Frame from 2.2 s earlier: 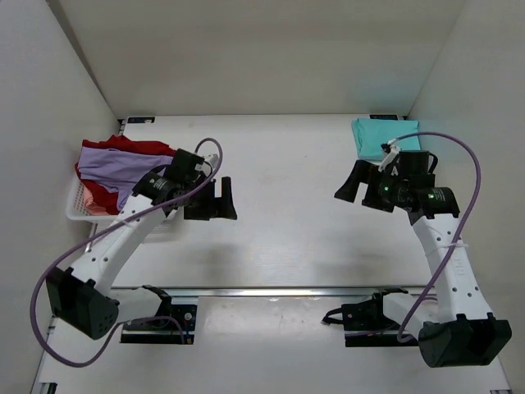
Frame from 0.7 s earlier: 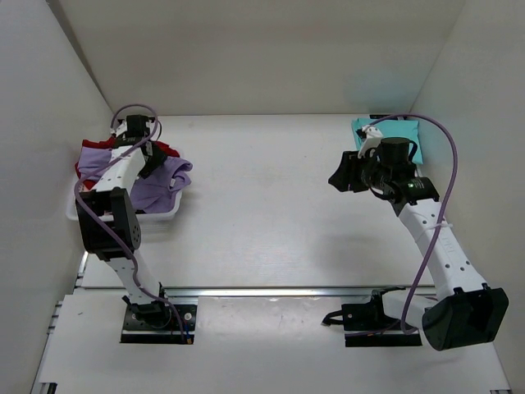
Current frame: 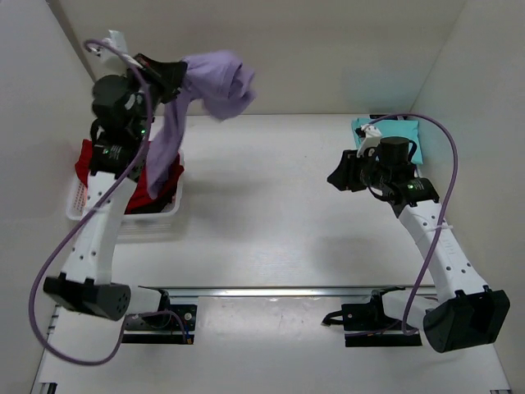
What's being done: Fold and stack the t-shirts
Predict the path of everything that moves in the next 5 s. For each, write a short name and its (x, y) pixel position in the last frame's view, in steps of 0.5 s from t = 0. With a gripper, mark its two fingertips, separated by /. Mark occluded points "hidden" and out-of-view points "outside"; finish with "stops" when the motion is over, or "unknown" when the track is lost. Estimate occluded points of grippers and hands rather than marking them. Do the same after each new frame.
purple t-shirt: (197, 107) (231, 137) (254, 195) (257, 201) (257, 201) (272, 182) (300, 144) (324, 191) (342, 170) (351, 145) (345, 152)
robot's left gripper: (185, 63)/(185, 63) (227, 172)/(235, 158) (246, 183)/(265, 177) (255, 210)/(276, 212) (251, 215)/(271, 220) (259, 195)/(259, 195) (277, 120)/(277, 120) (247, 108)/(247, 108) (276, 171)/(280, 167) (255, 158)/(261, 152) (300, 153)/(310, 147)
robot's right gripper: (329, 178)/(337, 177) (344, 180)/(352, 179) (326, 204)/(332, 204) (314, 214)/(323, 214) (302, 212)/(314, 212) (313, 206)/(315, 206) (358, 140)/(360, 140) (379, 168)/(380, 168) (370, 104)/(372, 104) (410, 32)/(412, 30) (386, 43)/(388, 41)

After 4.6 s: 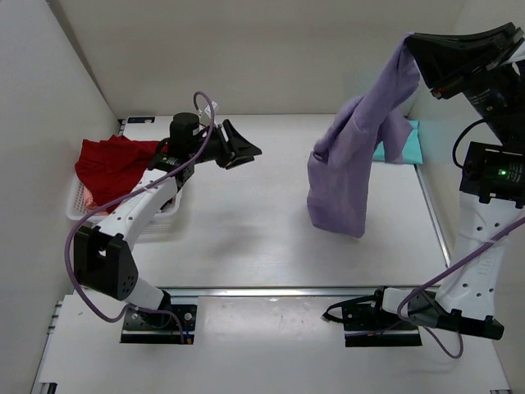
purple t-shirt: (353, 148) (344, 152) (338, 154) (335, 154) (334, 154) (312, 106) (301, 106) (334, 134) (363, 140) (326, 145) (299, 178)
robot's left gripper: (255, 158)/(261, 151) (302, 151)/(313, 145) (297, 130)/(306, 125) (304, 129)/(312, 127) (318, 127)/(323, 128) (238, 13)/(238, 13) outside (253, 33)/(253, 33) (285, 62)/(285, 62) (235, 60)/(235, 47) (203, 92)/(203, 75)
robot's right gripper: (408, 33)/(411, 31) (385, 43)/(387, 42) (375, 44)/(376, 43) (371, 45)/(372, 43) (368, 45)/(369, 43) (436, 20)/(439, 19) outside (458, 22)/(461, 22) (514, 12)/(519, 12) (299, 136)/(301, 135) (228, 191)/(234, 179)

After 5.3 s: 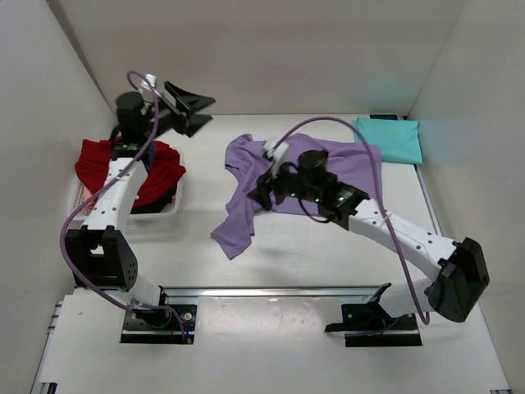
purple t-shirt: (295, 184) (295, 184) (295, 184) (296, 184) (296, 183) (291, 176) (277, 139) (272, 106) (270, 146) (284, 145) (282, 100)
robot's left gripper: (212, 116)/(215, 100) (235, 222)/(240, 216) (208, 253)/(224, 242) (222, 246)/(233, 242) (229, 243)/(229, 243) (215, 245)/(215, 245) (194, 59)/(194, 59) (150, 33)/(150, 33) (157, 14)/(157, 14) (200, 57)/(200, 57) (199, 58)/(199, 58)
robot's right gripper: (248, 193)/(259, 179) (362, 186)/(375, 187) (366, 199)/(389, 205) (372, 204)/(395, 211) (368, 207)/(393, 216) (363, 212)/(365, 213) (379, 77)/(380, 77) (406, 90)/(408, 90) (423, 75)/(425, 76) (389, 68)/(391, 68) (397, 97)/(399, 97)

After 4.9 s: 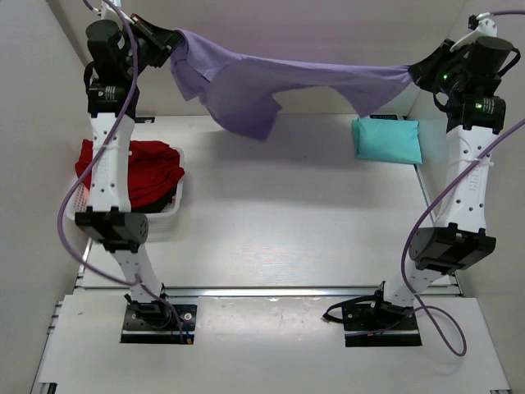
purple t-shirt: (272, 85) (288, 145) (276, 204) (273, 198) (273, 193) (273, 192) (273, 191) (271, 200) (272, 211) (272, 213) (273, 215)
robot's left gripper: (184, 34)/(184, 34) (218, 185)/(218, 185) (208, 239)/(208, 239) (206, 216)/(206, 216) (202, 196)/(202, 196) (196, 190)/(203, 182) (214, 219)/(222, 214) (202, 239)/(210, 235) (198, 255)/(206, 251) (195, 240)/(203, 236) (209, 188)/(217, 183)
robot's right gripper: (410, 68)/(411, 69) (373, 180)/(374, 181) (368, 245)/(369, 246) (376, 232)/(377, 234) (378, 213)/(379, 214) (371, 192)/(381, 200) (342, 200)/(354, 205) (334, 220)/(348, 225) (335, 245)/(349, 251) (355, 235)/(370, 242) (333, 235)/(348, 241)

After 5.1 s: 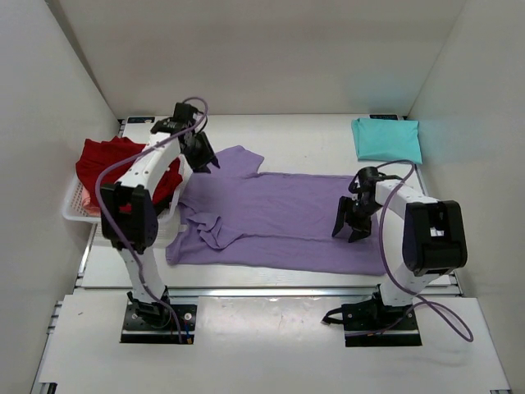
purple t-shirt: (273, 216) (277, 217) (277, 218) (277, 218) (277, 218) (277, 217) (277, 216) (277, 217) (277, 224) (279, 232) (280, 233)
robot's left gripper: (210, 171)/(218, 166) (208, 154)/(220, 149) (208, 161)/(222, 157) (215, 164)/(215, 164) (217, 165)/(217, 165) (216, 164)/(216, 164) (214, 159)/(214, 159) (212, 152)/(212, 152) (208, 172)/(208, 172) (204, 188)/(204, 188) (202, 202)/(202, 202)
robot's right gripper: (335, 235)/(350, 240) (351, 237)/(367, 243) (355, 199)/(374, 206) (357, 194)/(376, 202) (364, 181)/(383, 190) (367, 182)/(371, 184) (368, 180)/(369, 180) (370, 180)/(372, 180) (375, 195)/(377, 196) (376, 205)/(378, 206) (375, 214)/(377, 215)

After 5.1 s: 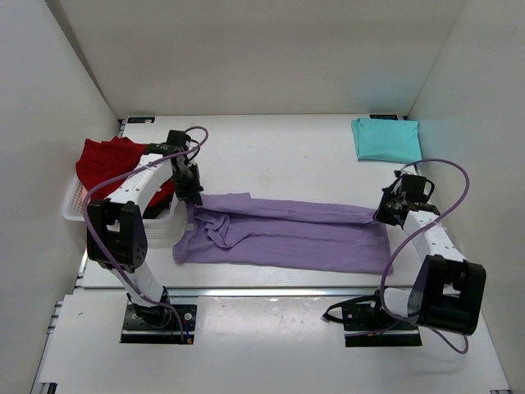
robot's left gripper: (201, 203)/(201, 203) (191, 212)/(201, 209) (197, 209)/(212, 205) (201, 225)/(213, 222) (208, 225)/(208, 225) (203, 228)/(203, 228) (202, 227)/(202, 227) (224, 202)/(231, 200) (239, 203)/(250, 202) (242, 210)/(255, 209) (249, 214)/(249, 214)
robot's right gripper: (375, 216)/(377, 216) (383, 222)/(392, 226) (367, 216)/(377, 220) (364, 217)/(377, 222) (368, 223)/(369, 223) (368, 230)/(370, 230) (369, 241)/(371, 242) (365, 245)/(367, 245) (361, 249)/(363, 250) (360, 255)/(361, 256) (360, 257)/(361, 258)

